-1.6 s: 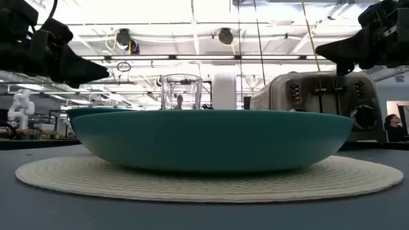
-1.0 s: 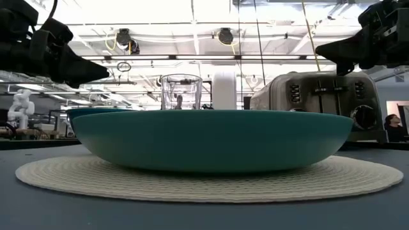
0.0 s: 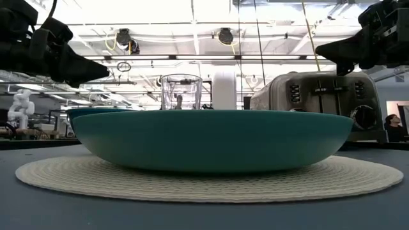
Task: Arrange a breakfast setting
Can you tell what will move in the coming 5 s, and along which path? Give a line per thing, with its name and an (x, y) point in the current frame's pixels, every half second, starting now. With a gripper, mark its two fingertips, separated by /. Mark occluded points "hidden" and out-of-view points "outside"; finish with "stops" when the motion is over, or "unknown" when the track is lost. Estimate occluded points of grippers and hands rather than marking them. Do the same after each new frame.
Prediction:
robot's left gripper: (110, 73)/(107, 70) (100, 8)/outside outside outside outside outside outside outside outside outside outside

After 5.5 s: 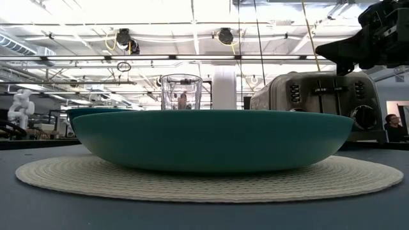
purple cereal box: hidden hidden hidden hidden hidden hidden hidden hidden (9, 102) (14, 93) (26, 78)

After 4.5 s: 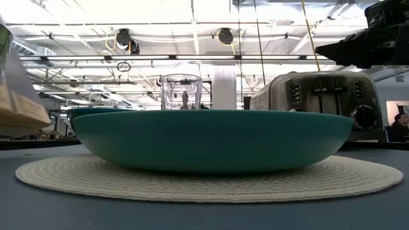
purple cereal box: (14, 93) (26, 78) (39, 62) (51, 47) (79, 31) (133, 11) (192, 1) hidden hidden hidden hidden
robot's right gripper: (322, 58)/(321, 58) (322, 58)/(321, 58) (322, 58)/(321, 58) (323, 41)/(321, 42) (333, 8)/(319, 32) outside/(319, 16) outside/(305, 20) outside/(287, 12) outside/(265, 4) outside outside

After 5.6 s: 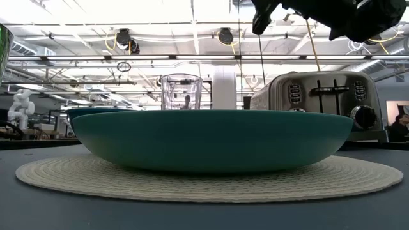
robot's left gripper: outside outside outside outside outside outside outside outside outside (91, 22)/(87, 6) (93, 17)/outside
robot's right gripper: outside outside outside outside outside outside outside outside outside/(272, 0) outside/(274, 14) (279, 7)/(271, 21)

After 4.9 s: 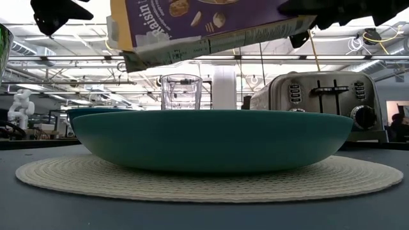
purple cereal box: (208, 13) (209, 13) (208, 17) (208, 20) (207, 21) (205, 21) (204, 27) (204, 24) (203, 18) (202, 15) (200, 15)
robot's left gripper: (93, 17)/outside (93, 17)/outside (93, 17)/outside (93, 17)/outside (93, 17)/(89, 0) (93, 17)/(89, 0) (93, 17)/(89, 0) (93, 17)/(89, 0) (93, 17)/(88, 0) (93, 17)/(89, 0) (100, 28)/(98, 13)
robot's right gripper: (281, 5)/(272, 20) (279, 7)/(272, 19) outside/(273, 8) (278, 2)/(272, 16) (279, 5)/(272, 18) (279, 16)/(273, 28) (276, 9)/(269, 22) (276, 12)/(269, 25) (277, 14)/(270, 26) outside/(267, 6) (279, 4)/(272, 18)

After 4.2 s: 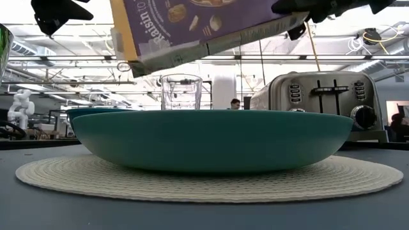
purple cereal box: (203, 15) (201, 15) (199, 15) (197, 15) (197, 19) (197, 23) (198, 22) (200, 19) stops
robot's left gripper: (93, 17)/(89, 0) (95, 18)/(91, 2) (101, 31)/(99, 17) (101, 31)/(99, 17) (101, 31)/(99, 17) (101, 31)/(98, 17) (101, 31)/(99, 17) (114, 21)/(114, 6) (125, 26)/(128, 15) (127, 25)/(128, 17) (128, 27)/(128, 27)
robot's right gripper: (274, 5)/(268, 18) outside/(267, 6) outside/(269, 9) (270, 6)/(264, 19) (271, 7)/(264, 19) (272, 14)/(266, 26) (271, 5)/(264, 18) (271, 6)/(264, 19) (270, 5)/(264, 18) (270, 5)/(264, 18) outside/(263, 5)

